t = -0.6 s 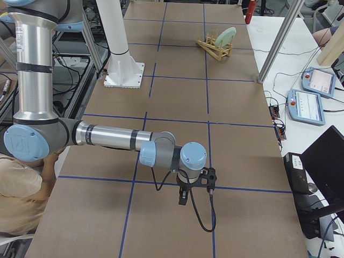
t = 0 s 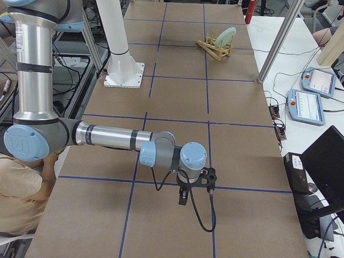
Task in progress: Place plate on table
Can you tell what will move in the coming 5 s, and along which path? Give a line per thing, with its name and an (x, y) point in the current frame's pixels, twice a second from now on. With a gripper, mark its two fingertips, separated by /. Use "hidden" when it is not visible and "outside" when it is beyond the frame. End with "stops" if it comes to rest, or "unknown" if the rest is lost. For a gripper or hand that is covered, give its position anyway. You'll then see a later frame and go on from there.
pale green plate: (225, 37) (225, 37) (225, 37) (225, 37) (225, 37) (225, 37) (225, 37) (226, 36) (227, 31) (229, 27) (221, 26)
robot's left gripper: outside outside outside (211, 8)/(216, 7) (225, 17)/(233, 13) (229, 27)/(238, 22) (228, 33)/(237, 28) (229, 33)/(235, 30) (232, 32)/(233, 31) (235, 23)/(235, 23) (232, 15)/(232, 15)

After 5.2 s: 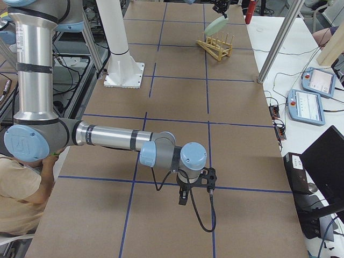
pale green plate: (216, 25) (195, 41) (181, 52) (180, 57) stops
robot's left gripper: (225, 20)/(225, 20) (204, 40)/(204, 40) (188, 61)/(188, 61) (186, 64)/(187, 64) (185, 61)/(188, 65) (205, 38)/(210, 45) (219, 6)/(221, 12) outside outside outside outside

